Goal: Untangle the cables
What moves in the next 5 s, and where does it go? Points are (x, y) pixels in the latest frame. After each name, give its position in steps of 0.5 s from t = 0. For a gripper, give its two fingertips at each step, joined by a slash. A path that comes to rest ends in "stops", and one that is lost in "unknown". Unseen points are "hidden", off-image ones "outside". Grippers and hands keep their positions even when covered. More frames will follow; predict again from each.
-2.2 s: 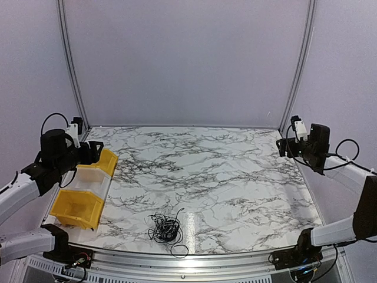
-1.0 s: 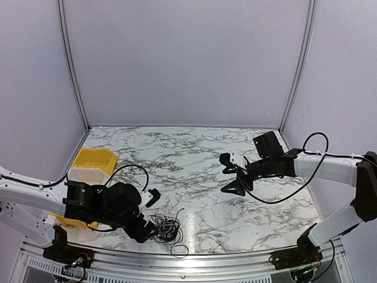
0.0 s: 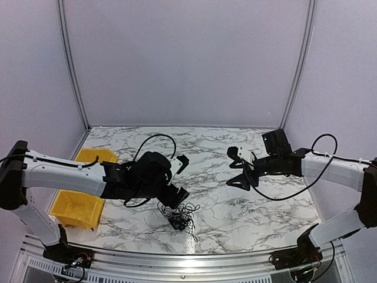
tangled black cable bundle: (179, 218) (177, 218) (177, 219) (177, 220) (177, 220) (176, 204) (165, 207) (164, 207) (171, 195) (190, 174) (199, 176)
thin white cable: (174, 216) (168, 216) (167, 219) (168, 220) (167, 220) (157, 190) (151, 188) (150, 174) (150, 143) (160, 124) (167, 143)
white cable with hooked end: (179, 217) (178, 217) (177, 218) (177, 219) (177, 220) (175, 203) (163, 206) (163, 206) (170, 194) (190, 172) (197, 174)
fine white wire: hidden hidden hidden hidden hidden hidden hidden hidden hidden (190, 173) (198, 175)
robot's left gripper: (171, 181)/(188, 195) (134, 201)/(150, 207) (134, 214)/(147, 216) (144, 216)/(152, 217) (148, 216)/(148, 216) (134, 163)/(134, 163) (139, 150)/(139, 150) (140, 130)/(140, 130) (129, 82)/(129, 82) (103, 55)/(103, 55) (129, 110)/(129, 110)
robot's right gripper: (227, 183)/(231, 167) (198, 201)/(196, 182) (180, 218)/(174, 198) (178, 223)/(172, 204) (178, 224)/(174, 208) (202, 187)/(203, 183) (193, 190)/(193, 174) (163, 200)/(164, 183) (172, 184)/(173, 182) (214, 153)/(215, 152) (197, 168)/(201, 152)

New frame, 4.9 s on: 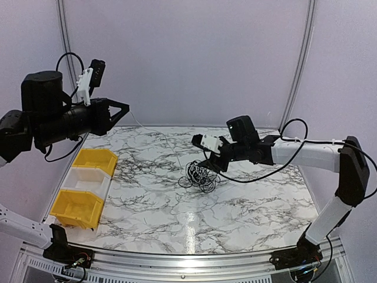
tangled black cable bundle: (199, 176) (199, 177) (194, 177) (189, 177) (191, 177) (191, 179) (186, 183) (181, 177) (187, 173) stops
thin white cable: (167, 143) (167, 145) (173, 133) (180, 121) (182, 121) (179, 126) (164, 133) (125, 100) (94, 110) (87, 152) (90, 159)
white cable with hooked end: (197, 174) (197, 175) (193, 174) (189, 173) (190, 174) (189, 176) (184, 180) (181, 175) (185, 171) stops
fine white wire: (198, 175) (198, 176) (193, 175) (189, 175) (190, 175) (190, 177) (185, 181) (181, 176) (186, 172) stops
robot's left gripper: (128, 107)/(128, 107) (130, 116)/(130, 116) (126, 131)/(143, 135) (157, 150)/(172, 160) (180, 132)/(193, 138) (192, 134)/(192, 134) (173, 147)/(173, 147) (142, 100)/(142, 100) (100, 118)/(100, 118) (86, 144)/(86, 144) (95, 148)/(95, 148)
robot's right gripper: (200, 164)/(204, 150) (176, 174)/(177, 165) (181, 138)/(181, 137) (185, 104)/(185, 104) (184, 109)/(184, 109) (188, 124)/(191, 116) (187, 189)/(190, 171) (186, 175)/(187, 175) (196, 169)/(202, 160) (219, 166)/(224, 152) (229, 163)/(234, 150)

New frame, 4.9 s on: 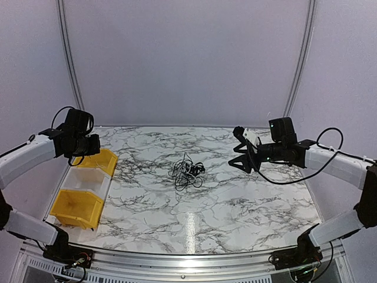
thin white cable: (90, 159) (92, 159) (90, 159) (90, 157) (93, 158) (96, 160) (98, 159) (99, 160) (95, 159) (92, 158) (91, 158)
robot's left gripper: (95, 147)/(95, 147) (94, 151)/(94, 151) (88, 155)/(97, 152) (85, 149)/(92, 147) (100, 157)/(111, 156) (106, 162)/(113, 162) (107, 155)/(107, 155) (87, 154)/(96, 152) (94, 155)/(94, 155) (86, 153)/(86, 153) (94, 141)/(104, 140)
robot's right gripper: (229, 163)/(234, 150) (229, 164)/(234, 151) (228, 165)/(233, 152) (228, 167)/(233, 154) (228, 169)/(232, 156) stops

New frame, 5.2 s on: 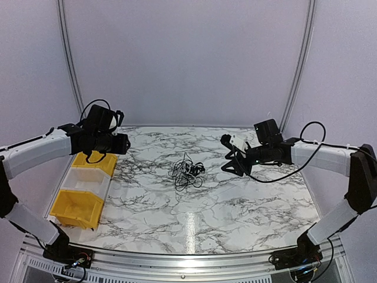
tangled black cable bundle: (187, 172) (187, 172) (187, 172) (187, 171) (186, 172) (184, 174) (184, 175) (184, 176) (184, 176) (189, 174) (196, 171)
white cable with hooked end: (185, 170) (185, 170) (185, 170) (185, 166) (184, 161) (186, 158) (187, 159) (185, 156) (182, 146) (173, 130) (136, 105)
fine white wire: (186, 172) (186, 172) (186, 172) (186, 171) (186, 170) (186, 171) (186, 172) (185, 172) (185, 173) (189, 171) (197, 170)
robot's left gripper: (118, 144)/(129, 145) (152, 160)/(163, 161) (152, 163)/(163, 163) (154, 161)/(165, 161) (165, 153)/(179, 157) (176, 144)/(185, 147) (190, 141)/(192, 142) (185, 129)/(185, 129) (183, 122)/(184, 122) (156, 66)/(157, 66) (121, 66)/(121, 66)
robot's right gripper: (222, 169)/(226, 158) (196, 158)/(200, 150) (180, 156)/(184, 150) (181, 151)/(182, 151) (187, 114)/(187, 114) (191, 123)/(191, 123) (196, 122)/(196, 122) (199, 153)/(204, 139) (181, 172)/(184, 161) (191, 171)/(191, 170) (201, 169)/(202, 169)

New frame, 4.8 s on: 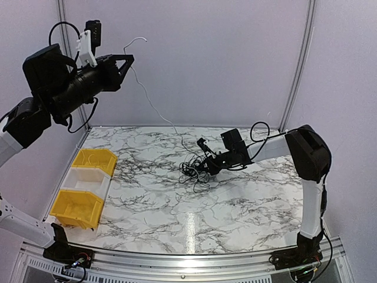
white cable with hooked end: (163, 118) (104, 90) (105, 115) (99, 136) (93, 144) (92, 157) (93, 161) stops
robot's left gripper: (132, 58)/(133, 58) (89, 51)/(90, 51) (103, 95)/(103, 95) (92, 108)/(92, 108) (86, 126)/(87, 126) (86, 152)/(86, 152) (93, 156)/(93, 156) (94, 156)/(94, 155) (80, 151)/(89, 149) (81, 161)/(87, 160) (83, 154)/(83, 154)
robot's right gripper: (199, 168)/(199, 168) (206, 168)/(207, 168) (209, 158)/(216, 150) (232, 156)/(241, 141) (238, 154)/(248, 141) (238, 157)/(246, 143) (237, 161)/(244, 147) (237, 163)/(244, 150) stops

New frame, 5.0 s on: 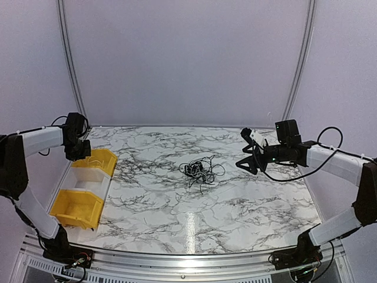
fine white wire: (201, 169) (201, 169) (201, 169) (201, 169) (201, 169) (201, 168) (201, 160) (192, 152) (170, 123) (150, 90) (126, 88)
robot's left gripper: (83, 155)/(83, 155) (85, 157)/(85, 157) (74, 143)/(84, 141) (126, 137)/(136, 138) (162, 159)/(172, 160) (167, 158)/(178, 160) (177, 155)/(187, 158) (187, 152)/(187, 152) (164, 108)/(164, 108) (136, 45)/(136, 45) (126, 83)/(126, 83)
robot's right gripper: (237, 164)/(244, 151) (237, 165)/(243, 151) (237, 165)/(243, 152) (218, 156)/(224, 145) (202, 157)/(207, 149) (203, 156)/(203, 155) (201, 140)/(201, 140) (203, 149)/(204, 148) (199, 171)/(203, 161) (193, 175)/(196, 171) (205, 159)/(211, 149)

